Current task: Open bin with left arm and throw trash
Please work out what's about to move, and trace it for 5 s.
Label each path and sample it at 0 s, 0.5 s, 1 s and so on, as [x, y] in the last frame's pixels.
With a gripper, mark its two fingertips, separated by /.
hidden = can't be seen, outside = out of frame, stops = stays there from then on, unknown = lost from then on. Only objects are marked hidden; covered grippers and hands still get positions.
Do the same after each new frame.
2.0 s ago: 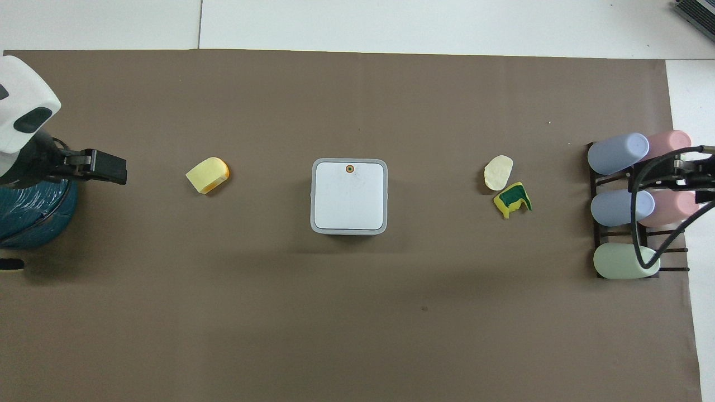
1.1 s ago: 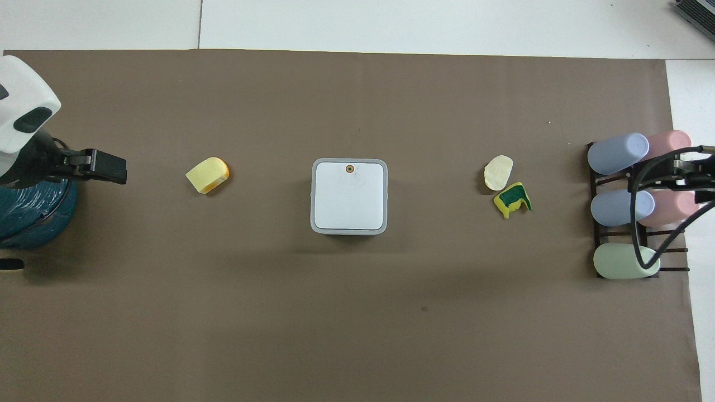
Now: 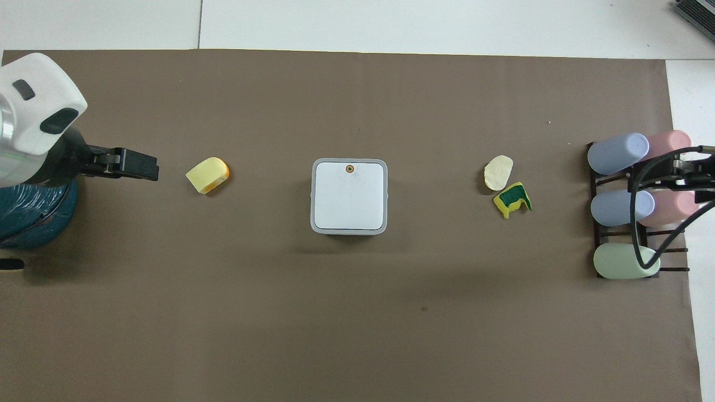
white bin lid: [349, 195] [349, 195] [349, 195] [349, 195] [349, 195] [349, 210] [349, 220] stops
yellow chunk with orange edge: [208, 175] hidden hidden [208, 175] [208, 175] hidden [208, 175] [208, 175] [208, 175] [209, 175] [224, 162]
robot's left gripper: [235, 172]/[181, 161] [319, 174]/[298, 168] [341, 164]/[341, 163] [351, 164]/[351, 164] [340, 176]/[340, 176] [275, 177]/[275, 177] [234, 172]/[234, 172] [234, 172]/[206, 168] [232, 172]/[193, 167] [221, 175]/[201, 170] [222, 157]/[219, 156]

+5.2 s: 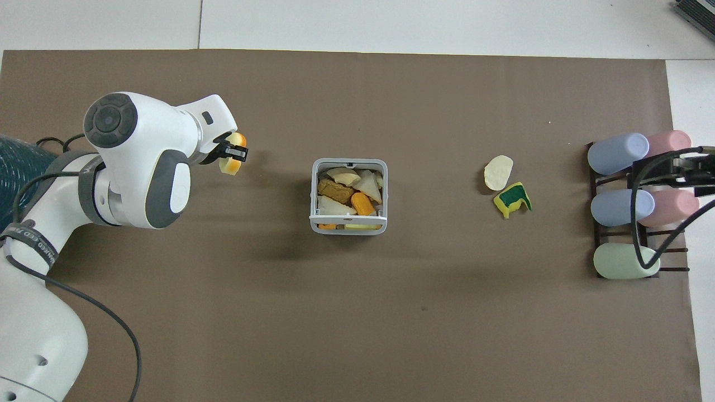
yellow chunk with orange edge: [232, 153] [294, 153] [334, 173] [345, 196] stops
cream oval piece: [498, 172] [498, 172] [498, 172] [498, 172] [498, 172] [498, 172] [497, 172] [488, 154] [409, 155] [351, 183] [358, 190]
robot's left gripper: [240, 147]/[236, 146] [300, 149]/[297, 148] [342, 165]/[335, 163] [363, 187]/[323, 174] [289, 174]/[244, 158] [203, 169]/[150, 160] [159, 194]/[99, 186] [154, 192]/[94, 185] [126, 187]/[65, 184] [83, 179]/[19, 179] [55, 180]/outside
robot's right gripper: [696, 189]/[633, 182] [688, 185]/[625, 179] [622, 161]/[567, 159] [585, 145]/[536, 144] [529, 151]/[488, 153] [517, 166]/[483, 170] [500, 168]/[496, 168] [499, 150]/[496, 150] [415, 150]/[412, 148] [356, 184]/[346, 179] [420, 165]/[381, 148]

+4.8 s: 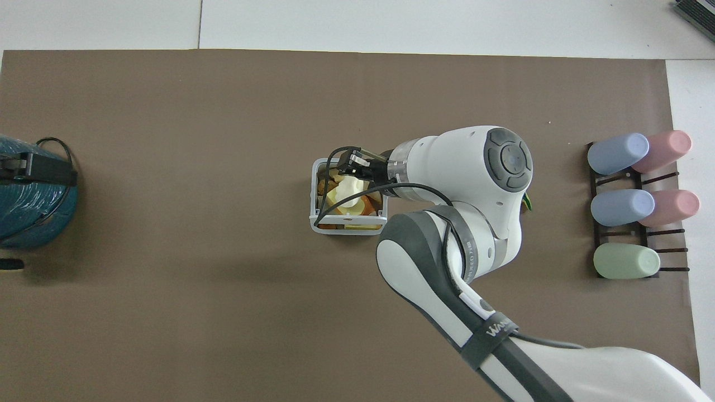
cream oval piece: [351, 191] [372, 188] [372, 188] [372, 188] [372, 188] [372, 188] [372, 188] hidden [372, 188] stops
green and yellow sponge piece: [513, 200] [513, 200] [513, 200] [515, 199] [511, 189] [487, 174] [425, 179] [352, 195] [346, 198] stops
robot's left gripper: [63, 178]/outside [46, 175]/outside stops
robot's right gripper: [380, 179]/[349, 163] [504, 159]/[462, 156] [537, 187]/[500, 195] [522, 194]/[501, 199] [526, 188]/[522, 189] [462, 171]/[459, 171] [365, 187]/[362, 185] [370, 200]/[347, 189] [382, 185]/[342, 171] [515, 137]/[461, 131] [634, 148]/[570, 140]

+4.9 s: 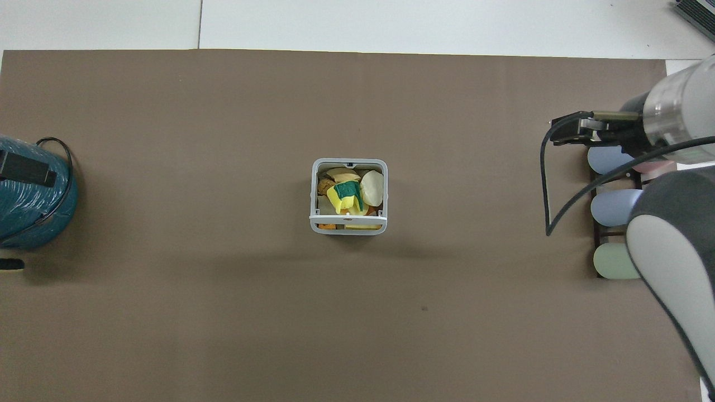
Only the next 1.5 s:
robot's right gripper: [621, 145]/[558, 138] [691, 178]/[626, 167] [700, 194]/[638, 180] [704, 198]/[641, 187]

